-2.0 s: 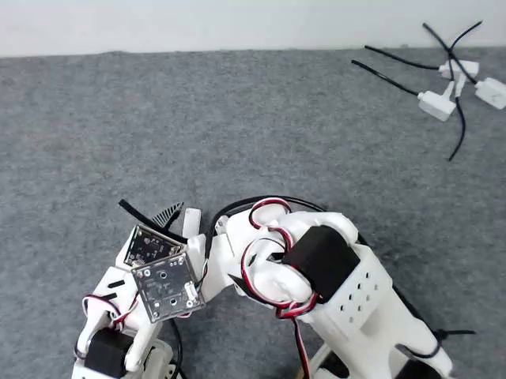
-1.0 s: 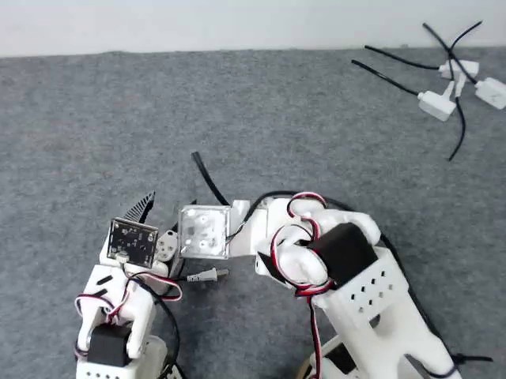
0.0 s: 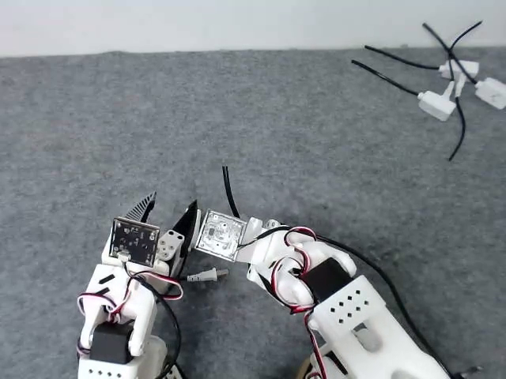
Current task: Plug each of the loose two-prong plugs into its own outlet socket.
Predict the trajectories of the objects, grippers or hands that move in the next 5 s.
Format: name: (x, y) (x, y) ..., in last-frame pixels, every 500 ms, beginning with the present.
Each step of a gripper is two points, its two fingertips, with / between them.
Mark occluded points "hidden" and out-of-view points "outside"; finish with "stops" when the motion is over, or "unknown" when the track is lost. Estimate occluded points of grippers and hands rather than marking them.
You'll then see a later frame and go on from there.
white two-prong plug with black cord: (259, 243) (259, 243) (259, 243) (266, 243) (274, 243) (282, 243) (286, 247) (287, 254) (287, 262) (285, 265) (270, 255)
right gripper: (263, 238)/(257, 249) (263, 238)/(257, 249) (263, 238)/(257, 249) (270, 238)/(265, 249) (278, 238)/(273, 249) (285, 238)/(281, 249) (289, 242)/(285, 253) (290, 250)/(286, 261) (289, 257)/(286, 268) (288, 259)/(285, 271) (273, 250)/(269, 262)

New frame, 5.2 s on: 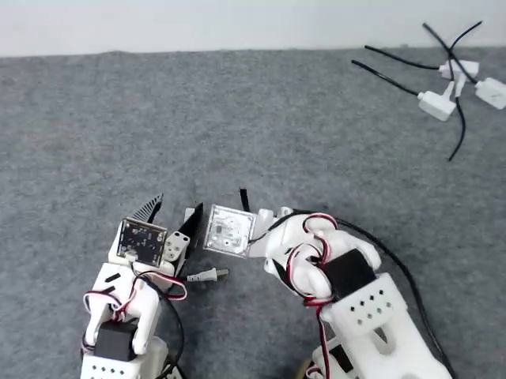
white two-prong plug with black cord: (261, 249) (230, 240) (204, 246) (210, 249) hidden (314, 287) (314, 287) (314, 288) (316, 292) (318, 295) (319, 298)
left gripper: (163, 193)/(202, 202) (204, 216)/(236, 238) (205, 212)/(237, 234) (208, 212)/(239, 235) (200, 208)/(233, 230) (168, 194)/(206, 205) (161, 190)/(201, 199) stops
right gripper: (263, 245)/(259, 257) (232, 236)/(229, 248) (208, 241)/(205, 254) (217, 246)/(213, 259) (239, 250)/(234, 270) (277, 250)/(269, 278) (302, 270)/(297, 300) (310, 271)/(309, 301) (311, 278)/(310, 301) (311, 284)/(310, 302) (307, 287)/(306, 299)

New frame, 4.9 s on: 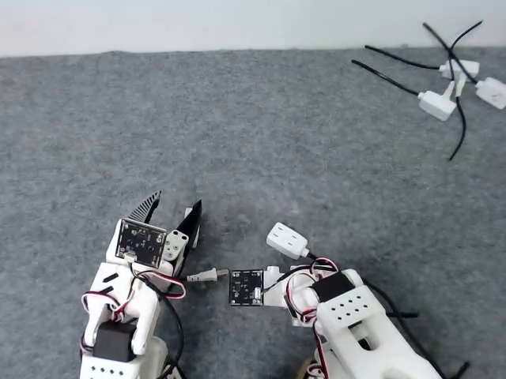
left gripper: (161, 190)/(201, 199) (169, 193)/(210, 209) (177, 195)/(218, 219) (184, 197)/(227, 230) (193, 204)/(233, 239) (201, 212)/(240, 248) (207, 214)/(240, 245) (208, 215)/(236, 239) (185, 202)/(221, 216) (183, 198)/(220, 210) (183, 198)/(221, 210)
right gripper: (311, 290)/(311, 302) (291, 275)/(289, 287) (270, 260)/(268, 272) (249, 246)/(247, 257) (249, 246)/(246, 257) (248, 246)/(246, 257) (244, 249)/(242, 261) (247, 252)/(245, 264) (263, 247)/(261, 259) (286, 245)/(283, 257) (311, 233)/(308, 245)

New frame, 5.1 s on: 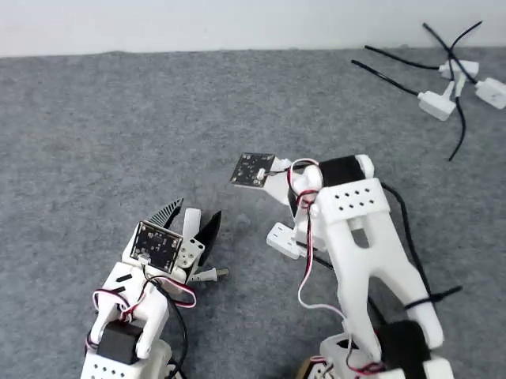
white two-prong plug with black cord: hidden hidden hidden hidden hidden hidden hidden hidden (308, 249) (309, 249) (369, 200)
white outlet socket with black cord: (287, 241) (287, 241) (287, 241) (289, 242) (291, 244) (294, 246) (296, 247) (296, 248) (296, 249) (294, 251) (359, 198)
right gripper: (316, 231)/(313, 242) (306, 228)/(303, 240) (298, 229)/(296, 241) (300, 230)/(297, 242) (304, 234)/(301, 245) (308, 237)/(304, 249) (308, 241)/(304, 253) (308, 243)/(305, 255) (309, 244)/(306, 256) (310, 244)/(307, 256) (371, 195)/(366, 206)

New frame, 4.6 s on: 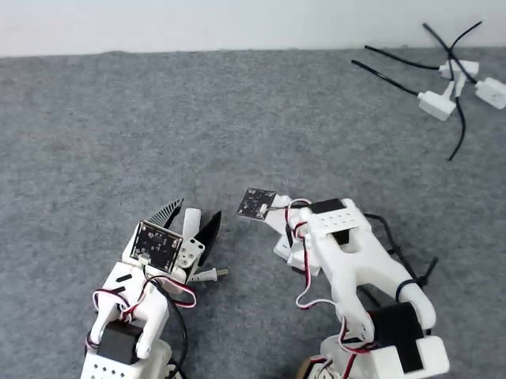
white two-prong plug with black cord: (309, 249) (384, 188) (415, 158) (412, 152) (397, 144) stops
white outlet socket with black cord: (294, 251) (375, 185) (412, 144) (413, 142) (404, 130) stops
left gripper: (183, 198)/(221, 210) (183, 198)/(221, 210) (184, 198)/(221, 210) (185, 199)/(222, 211) (188, 199)/(225, 213) (186, 201)/(224, 213) (183, 202)/(222, 213) (176, 201)/(217, 209) (150, 189)/(192, 194) (125, 177)/(168, 178) (154, 191)/(194, 188)
right gripper: (310, 244)/(307, 256) (387, 182)/(380, 193) (420, 153)/(411, 163) (420, 144)/(405, 158) (405, 140)/(386, 159) (380, 179)/(362, 197) (356, 217)/(338, 236) (335, 249)/(319, 268) (332, 251)/(314, 271) (328, 254)/(310, 274) (328, 255)/(310, 275)

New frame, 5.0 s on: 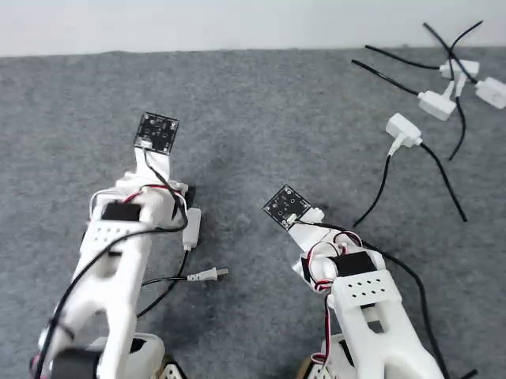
white outlet socket with black cord: (191, 228) (191, 228) (187, 229) (224, 234) (221, 229) (217, 224) (209, 219) (202, 215) stops
white two-prong plug with black cord: (206, 275) (206, 275) (203, 275) (206, 281) (207, 284) (209, 287) stops
left gripper: (154, 191)/(194, 188) (173, 215)/(209, 216) (179, 227)/(198, 230) (214, 230)/(233, 238) (207, 224)/(234, 233) (198, 218)/(231, 227) (183, 212)/(216, 215) (165, 205)/(199, 202) (139, 193)/(176, 188) (114, 182)/(153, 174) (98, 175)/(139, 166)
right gripper: (328, 255)/(310, 275) (328, 255)/(310, 275) (328, 256)/(310, 276) (328, 256)/(310, 276) (328, 256)/(310, 276) (328, 256)/(310, 276) (328, 256)/(310, 276) (321, 257)/(303, 277) (287, 265)/(269, 286) (252, 273)/(235, 295) (226, 282)/(214, 306)

